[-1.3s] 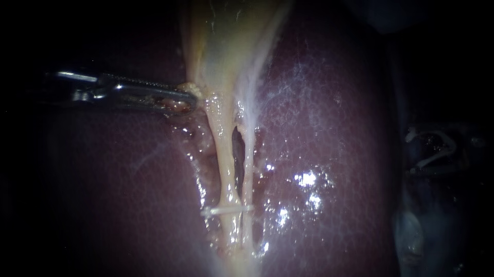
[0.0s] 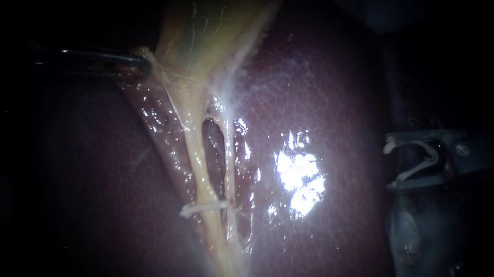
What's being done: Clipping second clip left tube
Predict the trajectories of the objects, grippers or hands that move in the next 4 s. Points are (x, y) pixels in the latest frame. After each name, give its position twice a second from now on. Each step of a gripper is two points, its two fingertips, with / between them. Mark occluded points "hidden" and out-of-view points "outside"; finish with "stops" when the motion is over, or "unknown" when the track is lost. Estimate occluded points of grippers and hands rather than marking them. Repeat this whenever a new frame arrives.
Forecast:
white surgical clip: (413, 160) (362, 166) (310, 170) (268, 178) (247, 185) (232, 184) (211, 189) (200, 189) (202, 187)
left gripper: (150, 62)/(147, 72) (152, 63)/(149, 73) (153, 64)/(150, 74) (154, 65)/(151, 74) (155, 65)/(152, 74) (156, 65)/(153, 75) stops
right gripper: (387, 136)/(388, 189) (334, 144)/(335, 198) (283, 150)/(283, 200) (243, 163)/(239, 204) (224, 175)/(220, 210) (212, 172)/(205, 205) (182, 181)/(184, 212) (167, 182)/(172, 212) (168, 185)/(169, 199)

